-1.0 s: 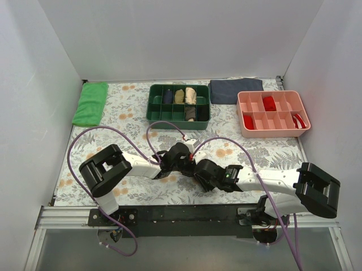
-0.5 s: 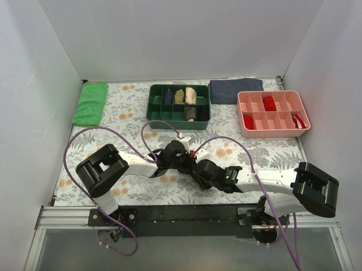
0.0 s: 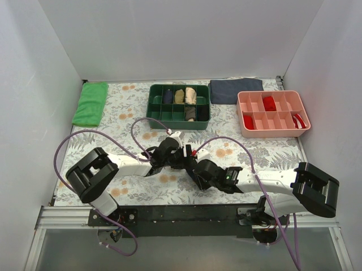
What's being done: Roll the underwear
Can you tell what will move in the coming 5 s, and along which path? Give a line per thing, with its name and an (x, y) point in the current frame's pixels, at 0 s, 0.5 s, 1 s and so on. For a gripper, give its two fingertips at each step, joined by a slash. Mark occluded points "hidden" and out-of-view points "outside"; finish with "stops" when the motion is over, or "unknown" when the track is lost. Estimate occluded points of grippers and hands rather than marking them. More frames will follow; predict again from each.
rolled navy underwear: (192, 172) (188, 172) (176, 146) (173, 110) (179, 98) (179, 110) (179, 113) (176, 113) (176, 114) (192, 120) (188, 119)
green divided organizer tray: (179, 106) (179, 106) (179, 106) (179, 106) (179, 106) (179, 106) (179, 106) (175, 106) (174, 107) (187, 112) (187, 112)
robot's left gripper: (186, 163)/(197, 163) (164, 155)/(177, 152) (147, 159)/(160, 154) (139, 156)/(154, 148) (145, 154)/(159, 147) (145, 153)/(160, 146) (145, 155)/(160, 148) (145, 155)/(160, 148) (145, 154)/(159, 147) (146, 154)/(160, 147) (147, 148)/(161, 141)
robot's right gripper: (197, 182)/(201, 180) (192, 180)/(196, 178) (181, 157)/(185, 156) (177, 115)/(180, 115) (184, 104)/(187, 103) (183, 108)/(187, 108) (181, 112)/(185, 111) (177, 112)/(181, 112) (181, 114)/(185, 113) (194, 117)/(198, 117) (190, 112)/(193, 111)

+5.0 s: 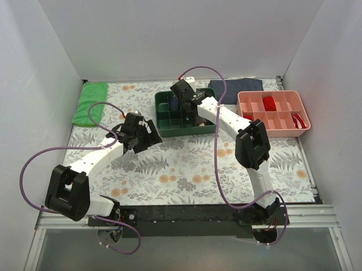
robot's left gripper: (147, 148)/(161, 141) (146, 147)/(160, 140) (146, 147)/(160, 140) (146, 147)/(161, 140) (146, 149)/(161, 141) (146, 149)/(160, 141) (146, 149)/(160, 141) (145, 149)/(161, 141) (144, 147)/(161, 139) (145, 130)/(162, 123) (140, 120)/(158, 113)
robot's right gripper: (190, 112)/(193, 111) (188, 117)/(191, 117) (189, 120)/(193, 119) (187, 123)/(190, 122) (188, 126)/(191, 126) (183, 120)/(193, 119) (188, 116)/(188, 116) (188, 115)/(188, 115) (186, 114)/(190, 114) (198, 107)/(207, 105) (227, 128)/(248, 126)

